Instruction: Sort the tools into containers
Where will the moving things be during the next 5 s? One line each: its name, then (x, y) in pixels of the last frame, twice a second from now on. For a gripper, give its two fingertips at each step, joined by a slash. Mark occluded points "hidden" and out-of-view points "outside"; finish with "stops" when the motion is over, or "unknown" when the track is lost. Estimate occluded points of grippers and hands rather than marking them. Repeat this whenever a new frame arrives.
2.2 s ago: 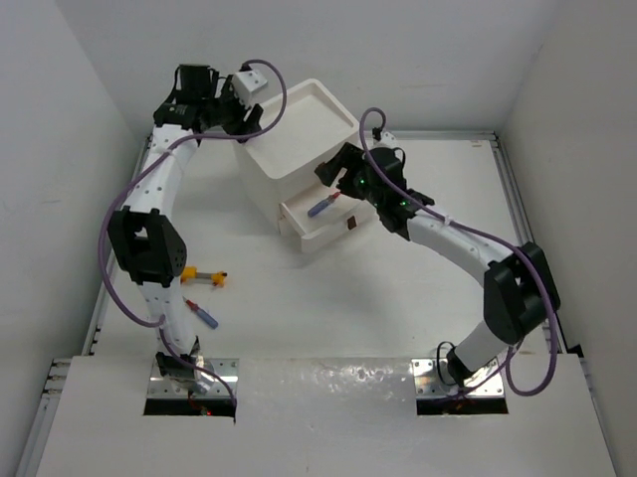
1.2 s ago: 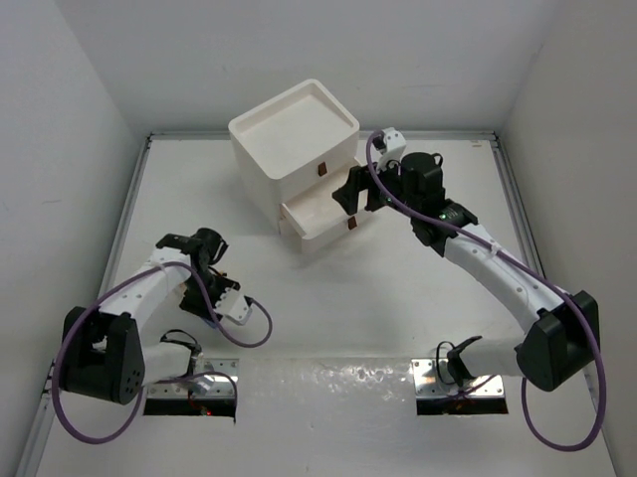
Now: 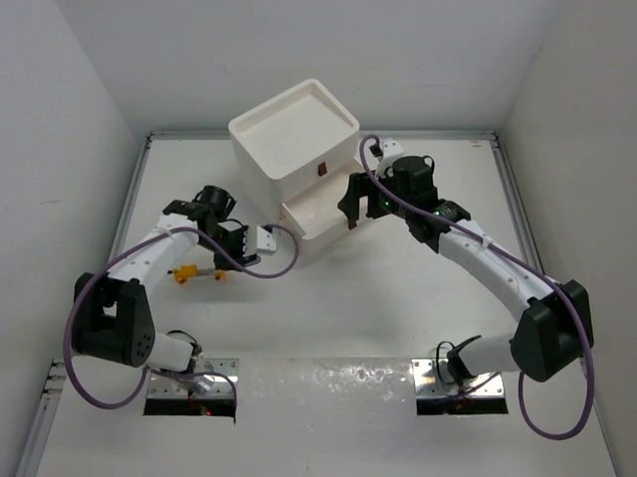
blue and red screwdriver: (231, 265) (289, 193) (337, 174) (331, 203) (339, 210) (343, 209) (343, 205) (339, 201) hidden hidden hidden
white drawer with brown handle: (327, 205) (327, 205) (327, 205) (327, 205) (327, 205) (329, 203) (327, 199) (313, 186) (300, 172) (299, 171) (296, 166)
robot's left gripper: (244, 264)/(244, 270) (294, 188)/(296, 193) (343, 170)/(347, 174) (333, 166)/(348, 185) (282, 89)/(312, 109) (247, 102)/(271, 116) (262, 107)/(265, 111) stops
robot's right gripper: (340, 204)/(368, 196) (370, 189)/(401, 189) (381, 193)/(412, 195) (378, 197)/(410, 196) (353, 219)/(375, 213) (344, 235)/(363, 225) (353, 223)/(354, 223) (338, 205)/(339, 204) (323, 172)/(324, 172) (339, 182)/(340, 181) (331, 171)/(331, 171)

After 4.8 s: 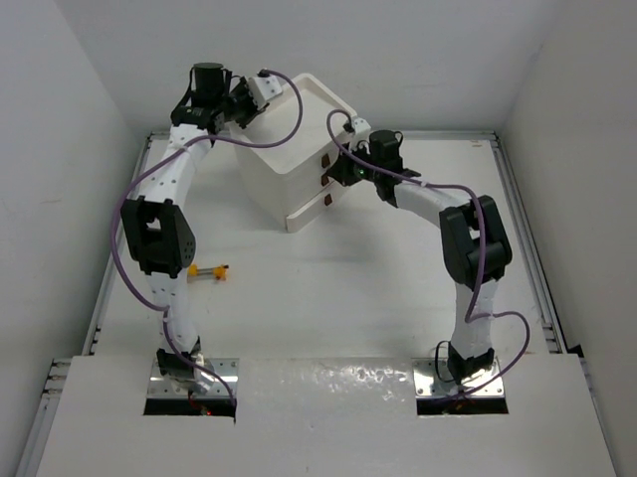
yellow clamp tool: (198, 273) (198, 273) (198, 273) (198, 273) (198, 273) (198, 273) (198, 273) (198, 273) (198, 273) (199, 271) (239, 240)
white drawer with brown handle: (302, 187) (302, 187) (302, 187) (298, 183) (299, 185) (326, 211) stops
robot's left gripper: (264, 105)/(267, 110) (265, 104)/(267, 109) (265, 104)/(268, 109) (264, 104)/(267, 109) (263, 103)/(266, 109) (265, 101)/(268, 106) (261, 93)/(284, 121) (216, 193)/(221, 220) (203, 251)/(205, 279) (204, 268)/(205, 275) (234, 240)/(234, 244)
robot's right gripper: (327, 171)/(328, 171) (333, 188)/(338, 185) (325, 202)/(334, 198) (322, 197)/(325, 196) (324, 198)/(325, 198) (352, 230)/(353, 230) (352, 245)/(377, 230) (356, 243)/(381, 226) (358, 247)/(383, 230) (359, 248)/(384, 230) (362, 244)/(389, 229)

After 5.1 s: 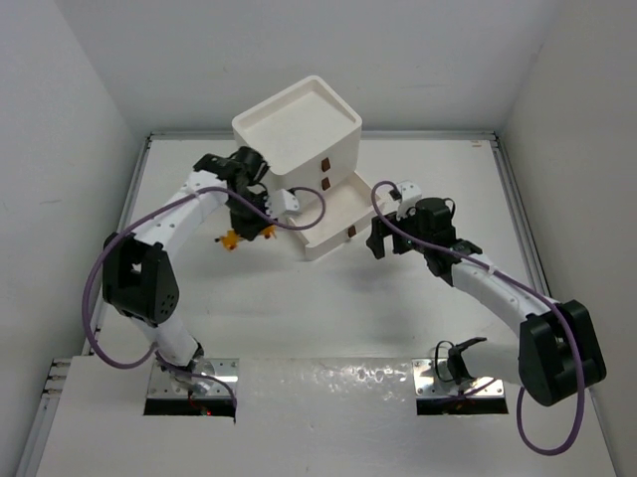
yellow clamp tool: (246, 235) (293, 220) (334, 208) (330, 214) (330, 214) (330, 214) (329, 210) (324, 201) hidden hidden hidden
white drawer with brown handle: (328, 214) (328, 214) (328, 214) (328, 214) (328, 214) (328, 214) (326, 210) (316, 199) (301, 184) stops
robot's left gripper: (253, 235)/(254, 239) (336, 201)/(338, 205) (333, 209)/(336, 212) (331, 203)/(347, 221) (367, 143)/(372, 150) (231, 85)/(262, 99) (258, 109)/(265, 115) (264, 111)/(269, 119) (264, 110)/(269, 118) (262, 105)/(270, 117) (212, 65)/(252, 79)
robot's right gripper: (368, 241)/(398, 229) (403, 240)/(437, 245) (407, 242)/(441, 247) (402, 245)/(436, 247) (389, 237)/(413, 237) (358, 245)/(383, 239) (355, 233)/(365, 230) (340, 212)/(342, 211) (329, 195)/(330, 195) (387, 180)/(408, 185) (451, 222)/(478, 240)

